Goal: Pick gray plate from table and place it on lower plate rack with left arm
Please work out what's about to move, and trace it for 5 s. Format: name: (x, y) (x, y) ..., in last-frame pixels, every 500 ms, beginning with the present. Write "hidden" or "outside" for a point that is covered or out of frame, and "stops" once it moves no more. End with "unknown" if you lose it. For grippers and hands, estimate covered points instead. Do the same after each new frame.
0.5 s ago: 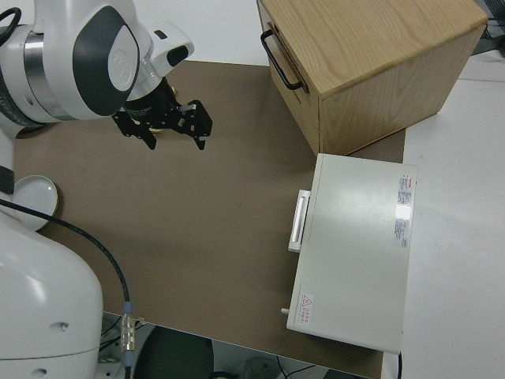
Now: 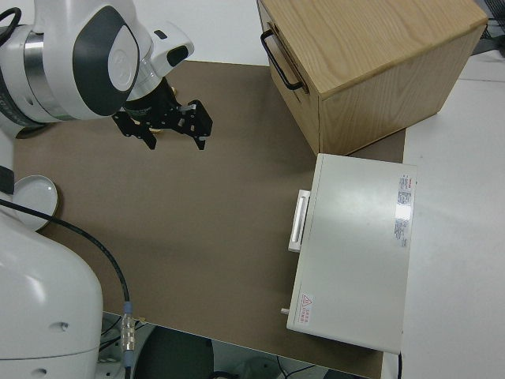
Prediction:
gray plate: (30, 204) (30, 204) (30, 204) (30, 204) (30, 203) (29, 203) (28, 199) (22, 182) hidden hidden hidden

